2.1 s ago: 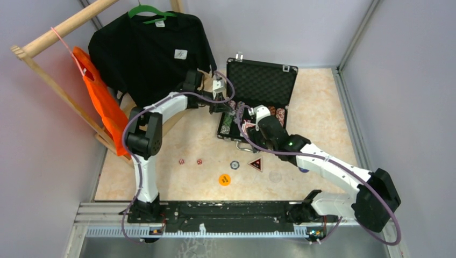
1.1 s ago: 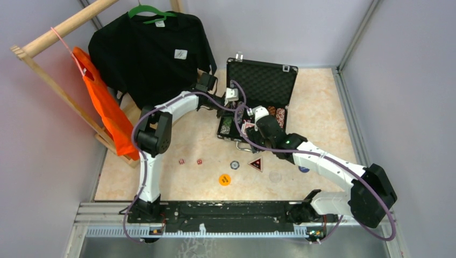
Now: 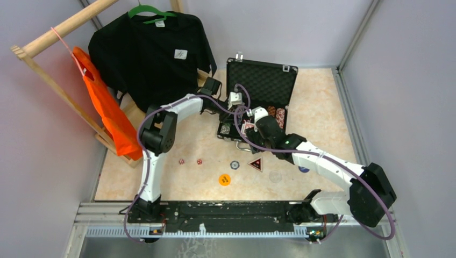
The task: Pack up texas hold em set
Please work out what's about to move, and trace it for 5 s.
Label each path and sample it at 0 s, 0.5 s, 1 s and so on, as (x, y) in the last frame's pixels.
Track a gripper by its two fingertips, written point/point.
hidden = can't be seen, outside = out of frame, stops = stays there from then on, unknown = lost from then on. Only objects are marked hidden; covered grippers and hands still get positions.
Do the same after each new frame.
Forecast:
robot's left gripper: (238, 120)/(238, 122) (239, 117)/(240, 122) (227, 97)/(230, 103) (192, 104)/(208, 108) (183, 115)/(199, 113) (185, 120)/(201, 117) (185, 121)/(200, 118) (186, 121)/(202, 118) (186, 121)/(202, 118) (187, 122)/(203, 119) (192, 123)/(206, 120)
robot's right gripper: (251, 144)/(262, 139) (250, 144)/(261, 139) (249, 146)/(261, 141) (239, 160)/(250, 153) (233, 167)/(244, 159) (231, 166)/(242, 158) (232, 166)/(240, 160) (230, 167)/(238, 161) stops

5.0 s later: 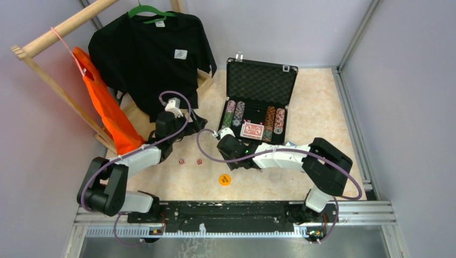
robot's left gripper: (192, 123)/(206, 120) (194, 128)/(208, 124) (195, 130)/(209, 126) (196, 131)/(209, 127) (196, 131)/(210, 127) (197, 131)/(210, 127) (201, 134)/(214, 131) stops

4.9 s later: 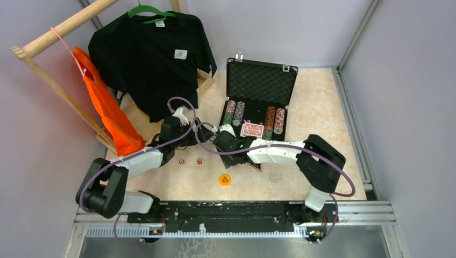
robot's left gripper: (200, 136)/(213, 133) (187, 134)/(198, 126) (178, 133)/(191, 123) (180, 134)/(192, 125) (180, 135)/(193, 125) (181, 134)/(193, 125) (182, 135)/(195, 126) stops
robot's right gripper: (227, 162)/(237, 157) (216, 141)/(217, 140) (206, 131)/(207, 130) (212, 138)/(213, 138) (216, 143)/(217, 143) (214, 138)/(214, 138) (220, 147)/(221, 146) (220, 145)/(221, 144) (214, 141)/(214, 141) (217, 144)/(217, 144) (226, 152)/(227, 152)

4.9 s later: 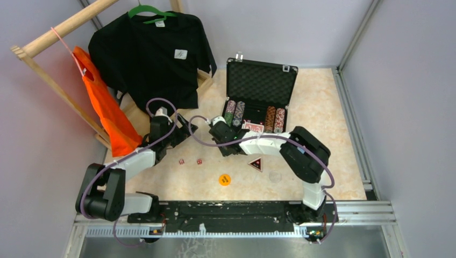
robot's left gripper: (184, 136)/(196, 127) (185, 136)/(197, 127) (185, 136)/(197, 127) (185, 136)/(198, 127) (185, 136)/(198, 127) (185, 137)/(198, 128) (186, 137)/(198, 128) (187, 138)/(200, 130) (192, 139)/(204, 132) (204, 145)/(214, 139) (203, 145)/(214, 139)
robot's right gripper: (224, 150)/(225, 150) (229, 157)/(234, 154) (224, 154)/(234, 148) (224, 156)/(234, 150) (223, 155)/(231, 150) (221, 154)/(230, 149) (223, 153)/(229, 149) (224, 153)/(229, 149) (225, 153)/(230, 149) (223, 151)/(231, 146) (224, 151)/(234, 145)

